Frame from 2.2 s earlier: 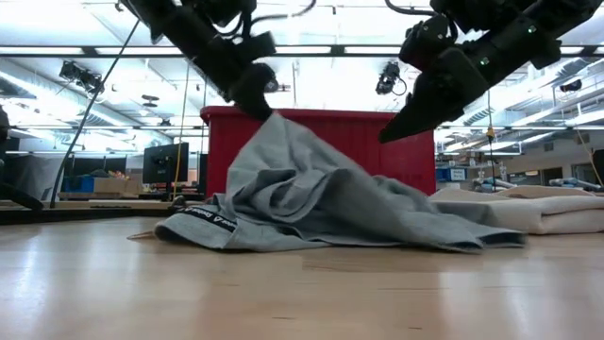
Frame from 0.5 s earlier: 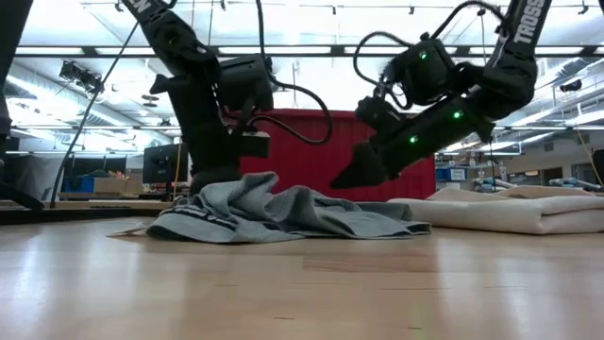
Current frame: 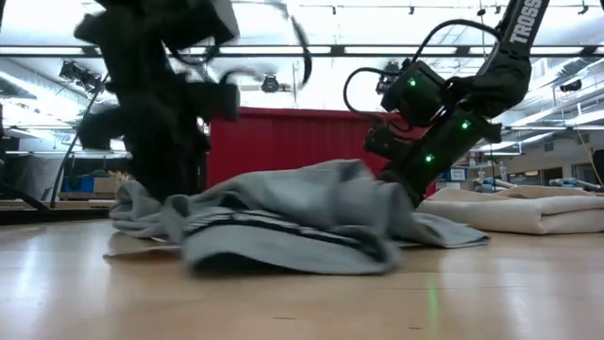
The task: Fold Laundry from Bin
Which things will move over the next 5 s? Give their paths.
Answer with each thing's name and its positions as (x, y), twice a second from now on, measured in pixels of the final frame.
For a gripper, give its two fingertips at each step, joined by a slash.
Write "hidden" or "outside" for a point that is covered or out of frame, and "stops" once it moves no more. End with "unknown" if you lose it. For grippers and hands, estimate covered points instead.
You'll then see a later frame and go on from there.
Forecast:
grey Reebok t-shirt: (297, 219) (316, 217) (316, 217) (321, 224) (377, 222) (377, 222) (377, 222) (368, 216) (326, 158) (264, 189) (248, 200)
robot's left gripper: (196, 217)/(186, 222) (264, 164)/(263, 169) (271, 211)/(271, 216) (284, 174)/(288, 183) (298, 130)/(283, 127) (308, 139)/(275, 154) (312, 212)/(247, 250) (262, 223)/(259, 224) (255, 97)/(254, 97) (194, 169)/(195, 167) (196, 178)/(198, 176)
robot's right gripper: (364, 231)/(367, 226) (348, 126)/(347, 133) (337, 221)/(336, 220) (356, 259)/(348, 256) (377, 162)/(373, 165) (401, 100)/(400, 106) (415, 135)/(414, 140) (420, 122)/(417, 129) (428, 99)/(421, 109) (406, 89)/(400, 101) (395, 117)/(388, 128)

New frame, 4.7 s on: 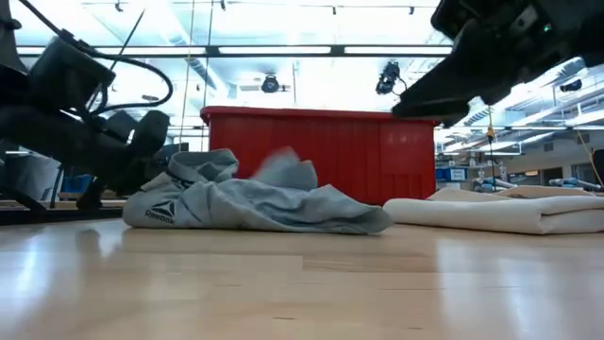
grey Reebok t-shirt: (250, 199) (247, 201) (247, 201) (248, 203) (249, 205) (250, 206) (250, 206) (250, 206) (235, 207) (250, 210) (256, 210)
robot's left gripper: (176, 190)/(178, 188) (192, 182)/(198, 178) (189, 170)/(208, 166) (204, 109)/(218, 108) (225, 172)/(232, 186) (234, 152)/(242, 162) (247, 146)/(243, 150) (188, 181)/(189, 191) (154, 210)/(150, 222) (163, 212)/(148, 221) (218, 163)/(204, 163)
robot's right gripper: (399, 104)/(391, 116) (398, 112)/(390, 125) (400, 116)/(393, 128) (399, 118)/(392, 130) (391, 116)/(383, 128) (387, 123)/(379, 133) (376, 108)/(369, 120) (292, 165)/(296, 166) (320, 207)/(329, 202) (297, 175)/(301, 174) (315, 169)/(306, 171)

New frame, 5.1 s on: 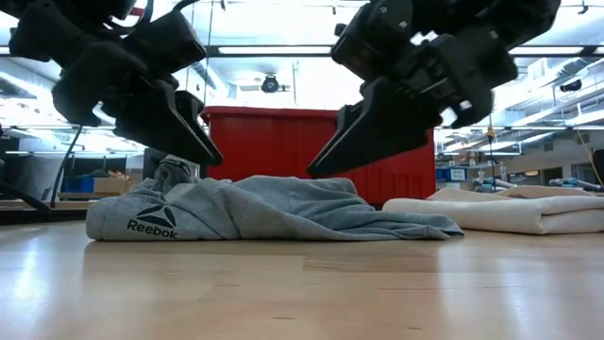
grey Reebok t-shirt: (257, 210) (302, 208) (315, 205) (306, 206) (286, 207) (382, 208) stops
robot's left gripper: (220, 162)/(211, 162) (225, 170)/(223, 170) (224, 169)/(222, 170) (220, 138)/(226, 149) (253, 66)/(262, 75) (255, 70)/(262, 78) (277, 101)/(272, 97) (269, 115)/(239, 122) (293, 142)/(211, 202) (314, 197)/(258, 253) (266, 243)/(263, 245)
robot's right gripper: (321, 171)/(311, 174) (380, 224)/(388, 216) (359, 132)/(366, 127) (292, 182)/(301, 182) (242, 245)/(240, 245) (419, 99)/(389, 117) (485, 170)/(466, 172) (514, 164)/(479, 162) (567, 182)/(493, 182) (543, 159)/(486, 160) (513, 91)/(474, 84)

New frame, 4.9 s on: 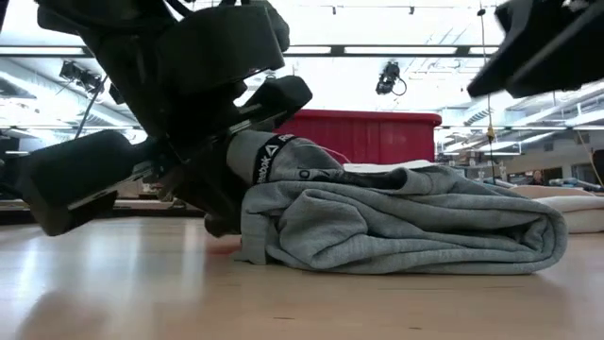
grey Reebok t-shirt: (384, 212) (371, 210) (361, 210) (375, 199) (416, 174) (457, 148) (455, 146) (390, 182) (363, 202) (363, 208) (339, 212)
robot's left gripper: (274, 242)/(270, 245) (260, 234)/(258, 235) (260, 236)/(258, 237) (271, 226)/(268, 228) (274, 114)/(271, 113) outside (309, 55)/(309, 52) (255, 185)/(254, 183) (212, 130)/(205, 122) (238, 121)/(226, 109) (252, 201)/(252, 208)
robot's right gripper: (507, 95)/(470, 94) (585, 184)/(501, 158) (508, 278)/(428, 192) (462, 270)/(408, 210) (457, 79)/(445, 73) outside (354, 8)/(353, 13) (323, 97)/(323, 104) (324, 80)/(328, 88) (405, 91)/(397, 105) (488, 205)/(472, 206)

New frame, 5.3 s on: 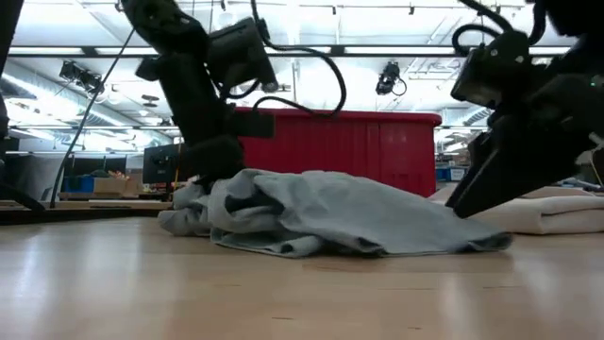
grey Reebok t-shirt: (321, 214) (345, 213) (370, 212) (369, 214) (369, 215) (361, 215) (345, 212) (342, 212) (345, 205) (315, 189) (274, 158)
robot's left gripper: (236, 228)/(235, 234) (269, 217)/(261, 220) (269, 108)/(260, 99) (289, 201)/(290, 208) (296, 213)/(295, 218) (283, 174)/(248, 179) (310, 155)/(299, 167) (318, 171)/(313, 181) (327, 191)/(326, 193) (280, 78)/(280, 78) (263, 30)/(264, 30)
robot's right gripper: (453, 213)/(445, 212) (417, 204)/(418, 195) (413, 123)/(419, 119) (359, 126)/(361, 123) (414, 187)/(410, 173) (422, 226)/(421, 203) (404, 149)/(412, 134) (412, 145)/(418, 130) (408, 148)/(415, 134) (413, 119)/(412, 108) (450, 131)/(443, 118)

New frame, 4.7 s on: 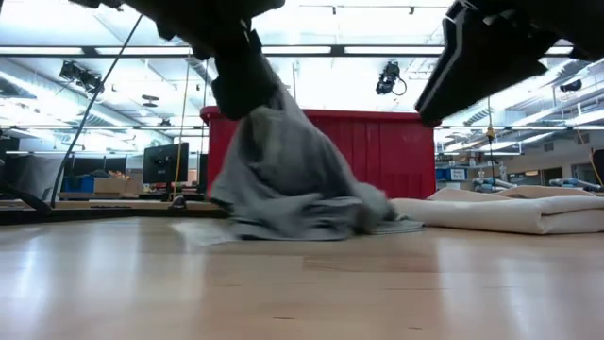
grey Reebok t-shirt: (294, 181) (260, 142) (291, 67) (260, 47) (307, 104) (307, 127) (339, 135) (452, 148) (467, 156) (464, 156) (445, 158)
robot's left gripper: (268, 65)/(268, 66) outside outside outside outside outside outside (244, 37)/(224, 19) (288, 157)/(280, 143) (313, 209)/(309, 210) outside
robot's right gripper: (424, 124)/(421, 113) (447, 124)/(438, 110) (388, 25)/(391, 17) outside outside outside outside outside outside outside outside/(496, 5)

